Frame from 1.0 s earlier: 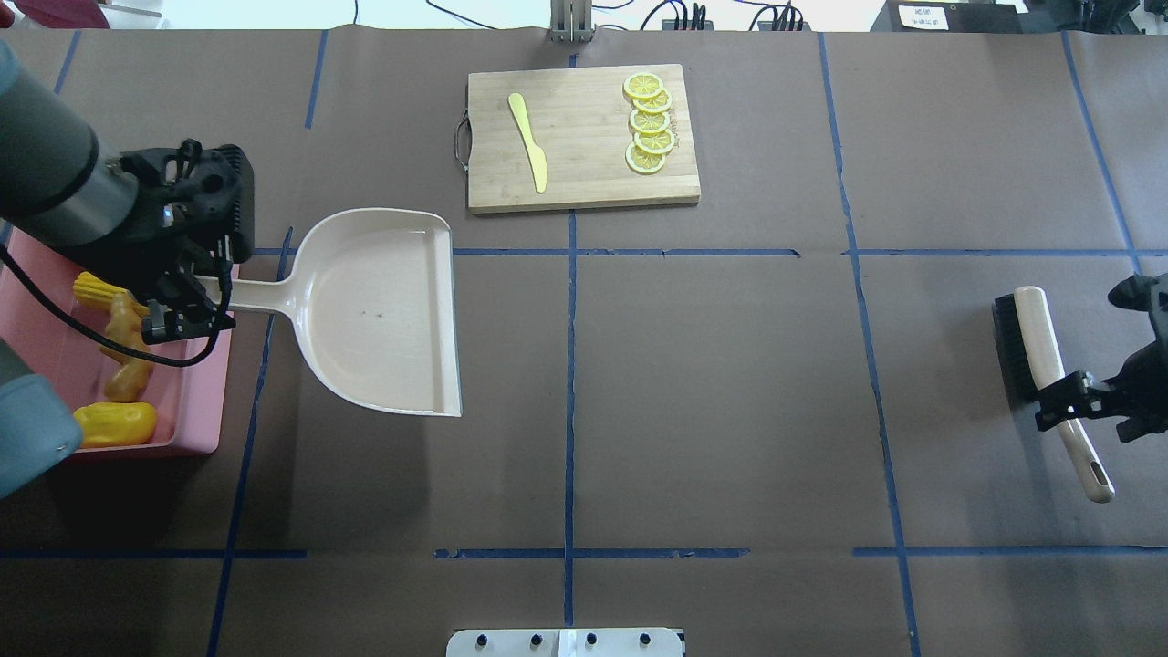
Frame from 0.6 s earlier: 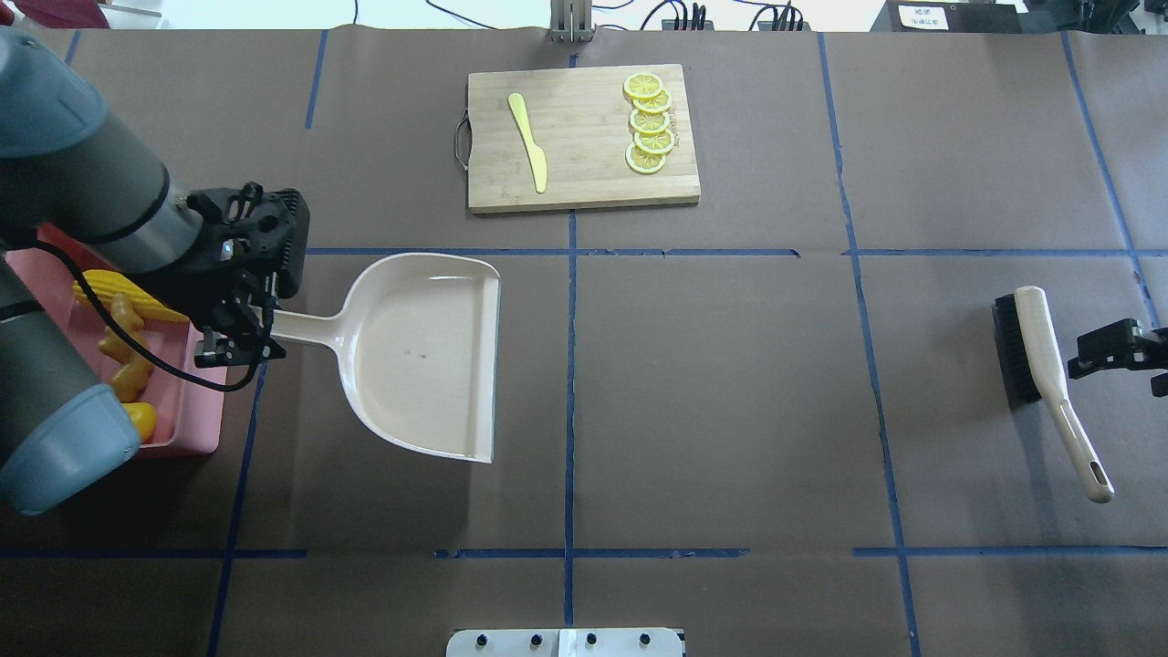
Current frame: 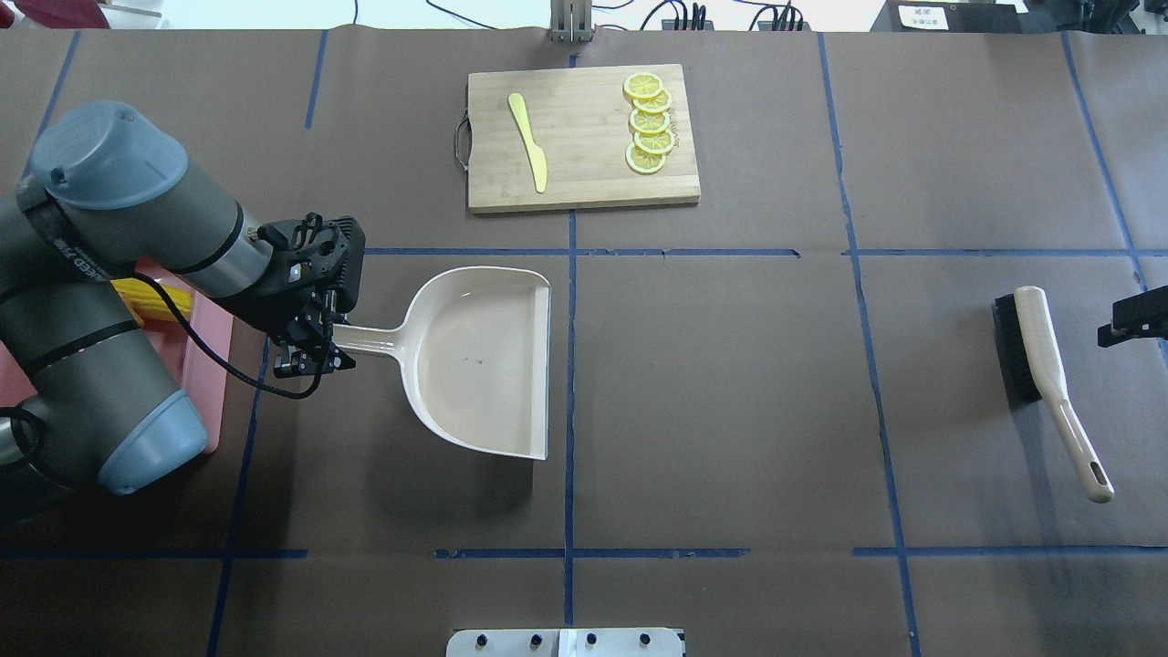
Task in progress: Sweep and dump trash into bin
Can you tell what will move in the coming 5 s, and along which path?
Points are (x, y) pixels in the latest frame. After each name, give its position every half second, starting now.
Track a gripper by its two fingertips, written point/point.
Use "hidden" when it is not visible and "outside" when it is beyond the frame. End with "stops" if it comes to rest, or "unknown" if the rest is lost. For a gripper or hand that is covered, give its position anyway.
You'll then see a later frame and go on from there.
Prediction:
beige plastic dustpan: (456, 360) (439, 369) (430, 378) stops
robot's left gripper: (352, 343)/(349, 367) (340, 354)/(337, 378) (334, 352)/(329, 385) (331, 337)/(320, 404) (233, 284)/(230, 351) (62, 216)/(85, 271) outside outside outside outside outside
robot's right gripper: (1099, 342)/outside (1101, 335)/outside (1101, 334)/outside (1104, 323)/outside (1115, 294)/outside (1114, 268)/outside (1100, 255)/outside (1133, 260)/outside outside outside outside

